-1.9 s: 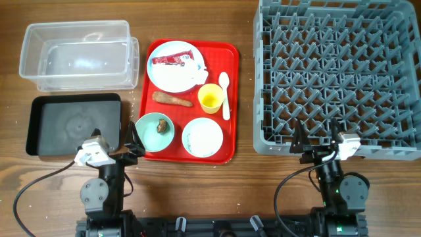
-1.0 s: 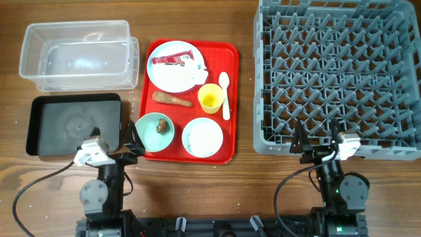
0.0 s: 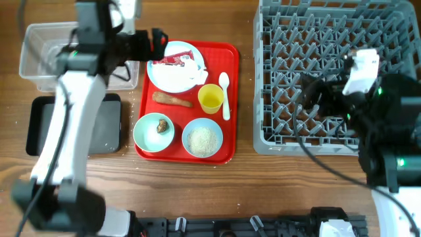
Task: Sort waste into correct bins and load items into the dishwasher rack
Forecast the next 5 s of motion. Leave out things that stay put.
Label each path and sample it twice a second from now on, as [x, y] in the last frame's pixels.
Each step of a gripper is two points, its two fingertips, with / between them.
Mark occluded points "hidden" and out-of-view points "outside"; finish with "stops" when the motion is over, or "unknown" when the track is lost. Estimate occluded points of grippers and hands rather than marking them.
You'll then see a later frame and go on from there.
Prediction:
crumpled white napkin: [189, 73] [189, 74] [189, 74] [183, 71] [178, 68] [174, 65] [150, 64] [125, 63] [101, 63] stops
red wrapper: [173, 59] [175, 58] [176, 58] [182, 56] [173, 53] [171, 53] [171, 53] [171, 53] [171, 53] [171, 53] [173, 56]
robot's left gripper: [134, 38]/[167, 40] [164, 62]/[190, 71] [165, 60]/[190, 72] [178, 67]/[178, 67] [175, 57]/[175, 57] [169, 51]/[169, 51] [113, 37]/[113, 37] [85, 58]/[109, 41] [139, 29]/[169, 37] [161, 49]/[185, 60] [176, 58]/[176, 58]
robot's right gripper: [301, 75]/[339, 71] [293, 77]/[327, 79] [293, 79]/[326, 81] [293, 78]/[326, 81] [293, 79]/[326, 82] [293, 80]/[326, 83] [293, 80]/[326, 83] [293, 81]/[326, 84] [293, 81]/[326, 84] [291, 82]/[322, 86] [290, 83]/[322, 87]

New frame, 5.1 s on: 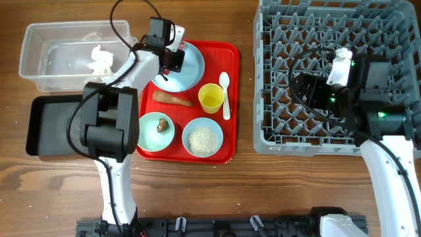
red wrapper: [174, 57] hidden [119, 63] hidden [119, 63] [119, 63] [119, 63] [119, 63] hidden hidden hidden
yellow cup: [210, 98] [210, 98] [210, 98] [210, 98] [210, 98] [210, 98] [210, 98] [208, 95] [213, 76] [214, 55] [216, 51]
robot's left gripper: [175, 59]/[175, 59] [108, 16]/[108, 16] [84, 44]/[110, 32] [139, 55]/[167, 49] [185, 68]/[213, 69] [180, 81]/[204, 84] [187, 90]/[205, 93] [190, 90]/[203, 92] [204, 93]/[204, 93] [207, 54]/[207, 54] [215, 55]/[215, 55]
robot's right gripper: [290, 82]/[322, 88] [291, 83]/[322, 88] [291, 83]/[322, 88] [290, 80]/[322, 85] [291, 79]/[322, 85] [291, 79]/[322, 85] [291, 79]/[322, 85] [291, 79]/[322, 85] [288, 77]/[319, 82] [260, 61]/[274, 51] [238, 75]/[241, 57]

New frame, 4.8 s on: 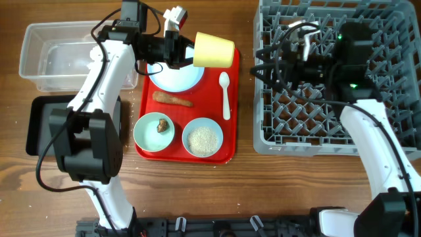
yellow cup: [214, 51] [220, 52] [224, 55] [226, 57] [257, 58] [285, 89] [300, 122] [297, 125] [295, 127] stops
robot's left gripper: [210, 54]/[210, 54] [216, 56]/[216, 56] [220, 59]/[220, 59] [227, 61]/[227, 61] [223, 59]/[222, 56] [196, 57]/[203, 54] [172, 67]/[184, 64] [172, 67]/[184, 65] [171, 69]/[184, 66] [200, 101]/[214, 101] [216, 129]/[229, 131]
robot's right gripper: [250, 71]/[254, 54] [234, 71]/[240, 54] [232, 67]/[239, 53] [233, 65]/[238, 55] [267, 56]/[272, 51] [290, 87]/[306, 91] [302, 117]/[323, 123] [291, 116]/[312, 121] [285, 88]/[319, 95] [282, 68]/[317, 74] [284, 66]/[319, 71]

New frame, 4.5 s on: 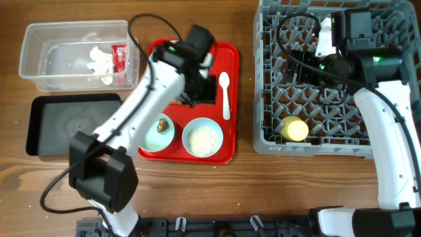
light blue bowl: [202, 138] [202, 137] [202, 137] [199, 133] [187, 118] [174, 103] [124, 104] [96, 106] [90, 102] [79, 96] [78, 87]
white rice: [202, 140] [202, 140] [202, 140] [199, 137] [185, 122] [172, 106] [119, 107] [90, 110] [84, 116] [77, 126] [77, 125]
robot's left gripper: [200, 101]/[214, 101] [216, 129]/[229, 131] [216, 137]/[222, 138] [221, 136]/[224, 136] [220, 131]/[220, 131] [190, 96]/[190, 96] [129, 90]/[129, 90] [100, 91]/[100, 91] [88, 92]/[88, 92] [69, 83]/[69, 83] [64, 77]/[64, 77]
robot's right gripper: [282, 68]/[317, 74] [284, 66]/[319, 71] [284, 66]/[319, 71] [285, 66]/[320, 71] [285, 66]/[320, 71] [285, 60]/[320, 65] stops

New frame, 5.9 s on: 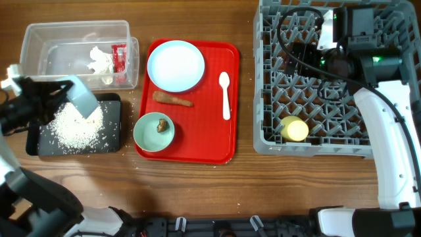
light blue bowl: [80, 96] [68, 110] [60, 111] [60, 92] [64, 88] [109, 98] [153, 108] [197, 118] [200, 120] stops
robot's left gripper: [73, 83]/[73, 83] [77, 93]/[77, 93] [73, 94]/[73, 94] [51, 81]/[51, 81] [49, 79]/[49, 79] [67, 80]/[67, 80] [177, 92]/[177, 92] [215, 121]/[215, 121] [209, 116]/[222, 119] [161, 104]/[175, 99] [161, 120]/[173, 114]

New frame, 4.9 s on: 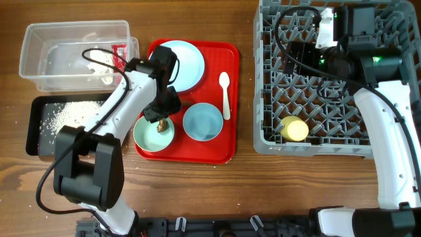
mint green bowl: [154, 132] [154, 132] [153, 126] [148, 118] [122, 109] [89, 108] [84, 105] [80, 100] [88, 100] [109, 104] [129, 108]
brown food scrap: [162, 126] [164, 127] [163, 122] [156, 117] [120, 114] [88, 114] hidden hidden hidden hidden [84, 124]
robot's left gripper: [160, 119]/[173, 114] [167, 122]/[171, 120] [167, 126]/[167, 126] [168, 109]/[168, 109] [129, 93]/[129, 93] [90, 93]/[90, 93] [81, 93]/[81, 93] [63, 91]/[63, 91] [57, 86]/[57, 86] [56, 87]/[56, 87] [125, 94]/[125, 94]

